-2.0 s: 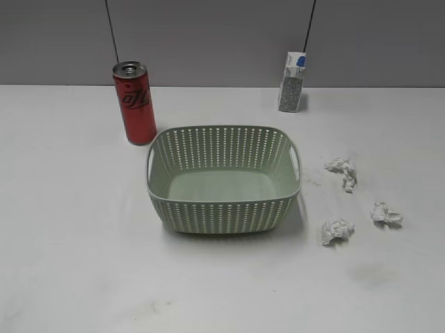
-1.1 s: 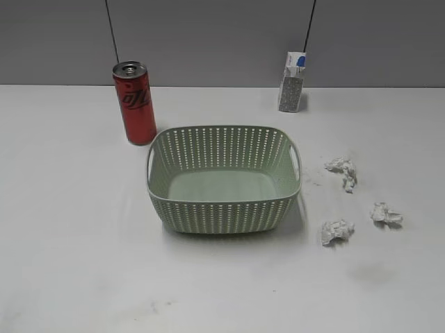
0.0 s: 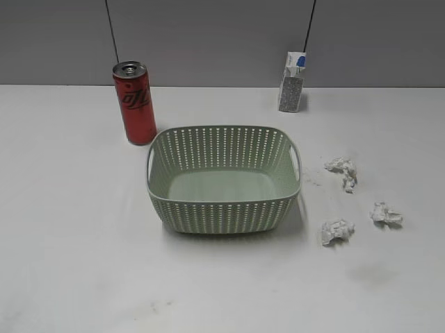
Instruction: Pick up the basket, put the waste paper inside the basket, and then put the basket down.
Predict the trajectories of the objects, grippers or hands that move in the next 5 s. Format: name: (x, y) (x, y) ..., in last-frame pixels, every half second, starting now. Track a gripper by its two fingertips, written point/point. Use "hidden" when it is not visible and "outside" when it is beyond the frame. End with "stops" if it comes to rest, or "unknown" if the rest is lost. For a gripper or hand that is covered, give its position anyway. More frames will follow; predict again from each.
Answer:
green perforated plastic basket: (224, 179) (224, 179) (224, 179) (224, 179) (224, 179) (221, 174) (216, 166) (211, 158) (207, 153) (203, 150) (201, 148)
robot's left gripper: outside outside outside/(43, 97) (112, 133)/(150, 141) (137, 162)/(173, 167) (154, 177)/(157, 178) (147, 146)/(147, 146) (130, 128)/(130, 128) (141, 125)/(141, 125) (146, 123)/(146, 123) (138, 130)/(138, 130)
robot's right gripper: outside outside outside outside outside outside outside outside (436, 168)/outside (355, 157)/(385, 150) (333, 162)/(360, 151)

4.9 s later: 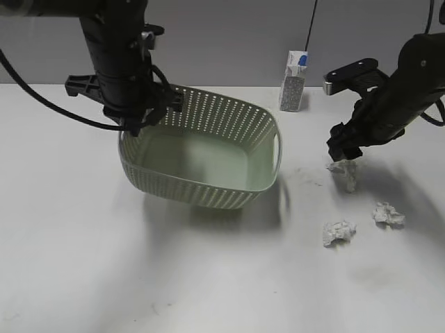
green perforated plastic basket: (200, 148) (202, 152) (204, 156) (207, 157) stops
elongated crumpled white paper: (343, 172) (348, 166) (352, 160) (283, 159) (246, 168) (253, 182) stops
crumpled white paper ball: (386, 214) (386, 214) (386, 214) (386, 214) (386, 214) (386, 214) (386, 214) hidden hidden (265, 113) (227, 191)
robot's left gripper: (136, 130)/(136, 130) (141, 139)/(141, 139) (141, 140)/(141, 140) (145, 142)/(145, 142) stops
robot's right gripper: (334, 157)/(361, 145) (331, 175)/(356, 166) (348, 158)/(350, 157) (260, 92)/(262, 90) (224, 135)/(253, 114) (340, 150)/(374, 141) (379, 215)/(415, 208) (383, 217)/(405, 213) (389, 174)/(392, 173) (253, 102)/(256, 100) (225, 147)/(258, 125)

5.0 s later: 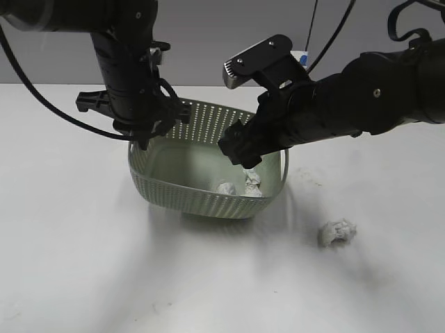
green perforated plastic basket: (208, 158) (205, 160) (203, 162) (201, 161) (201, 161) (210, 157) (224, 152) (237, 148) (245, 159) (248, 164) (248, 164)
elongated crumpled white paper: (252, 182) (248, 185) (245, 187) (243, 187) (243, 187) (252, 182) (268, 175) (282, 169) (284, 177) stops
crumpled white paper ball: (227, 191) (225, 197) (222, 200) (221, 200) (220, 199) (230, 193) (246, 183) (262, 174) (265, 180) stops
crumpled white paper ball: (337, 232) (337, 232) hidden (322, 228) (307, 170) (287, 137) (274, 152) (261, 167) (266, 174) stops
robot's left gripper: (145, 144)/(145, 144) (141, 146)/(141, 146) (139, 145)/(139, 145) (137, 144)/(137, 144) (137, 144)/(137, 144) (142, 144)/(142, 144) (147, 145)/(147, 145) (175, 143)/(175, 143) (185, 160)/(186, 160) (158, 144)/(196, 147) (37, 69)/(81, 75)
robot's right gripper: (225, 147)/(258, 125) (275, 155)/(310, 137) (314, 233)/(344, 215) (319, 242)/(338, 229) (324, 195)/(328, 193) (239, 99)/(243, 97) (219, 143)/(252, 124) (297, 72)/(334, 63) (442, 57)/outside (442, 74)/outside (442, 84)/outside

